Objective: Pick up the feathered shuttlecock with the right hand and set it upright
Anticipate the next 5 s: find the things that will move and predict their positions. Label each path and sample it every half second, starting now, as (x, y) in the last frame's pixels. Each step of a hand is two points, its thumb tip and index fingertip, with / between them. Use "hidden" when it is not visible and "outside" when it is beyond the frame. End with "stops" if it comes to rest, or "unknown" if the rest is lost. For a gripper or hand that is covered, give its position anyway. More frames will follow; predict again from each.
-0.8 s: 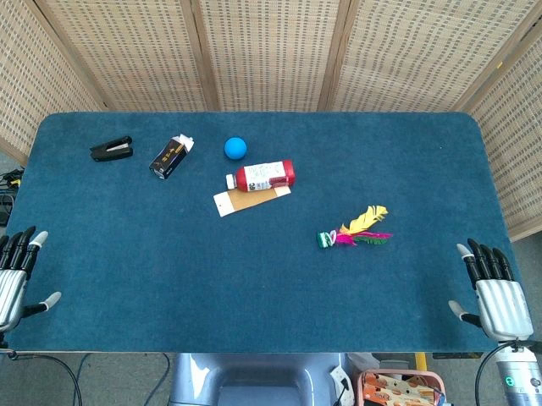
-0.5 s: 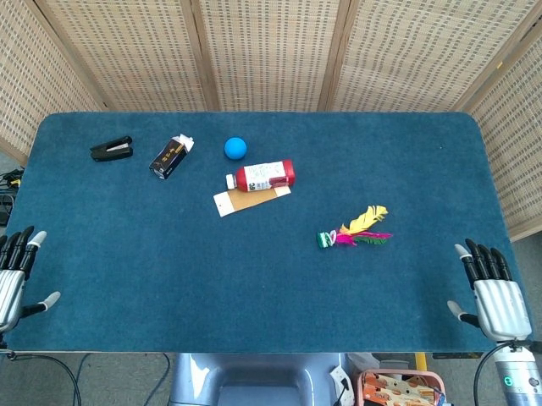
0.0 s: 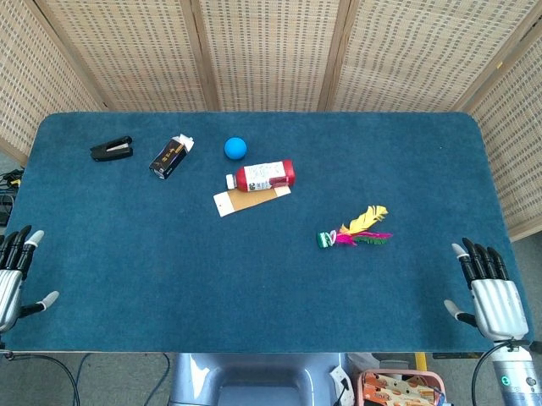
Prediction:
feathered shuttlecock: (356, 230) (356, 230) (356, 230) (356, 230) (356, 230) (356, 230) (356, 230) (356, 230) (356, 230) (357, 230) (366, 225)
left robot hand: (57, 293)/(42, 232) (56, 293)/(41, 232) (58, 293)/(44, 232) (60, 293)/(47, 232) (63, 293)/(51, 232) (65, 293)/(54, 233) stops
right robot hand: (445, 301)/(453, 244) (440, 296)/(448, 240) (405, 274)/(408, 237) (385, 256)/(386, 232) (379, 248)/(378, 228) (375, 246)/(375, 229) (374, 244)/(375, 231) (375, 242)/(376, 233) (377, 240)/(378, 233) (378, 236)/(379, 231) (381, 224)/(382, 220)

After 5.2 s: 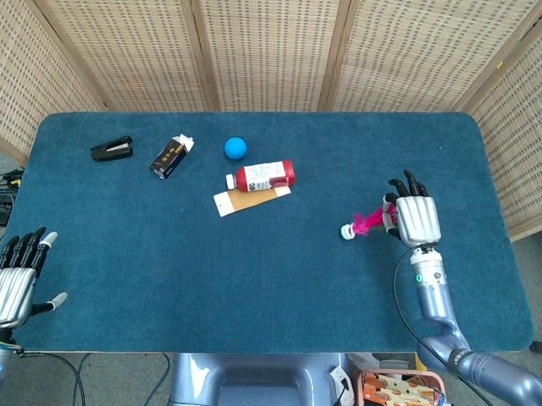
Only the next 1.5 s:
feathered shuttlecock: (373, 221) (384, 219) (384, 220) (390, 225)
right robot hand: (384, 215)/(384, 211) (387, 216)/(387, 212) (381, 221)/(378, 189) (406, 242)/(412, 190)

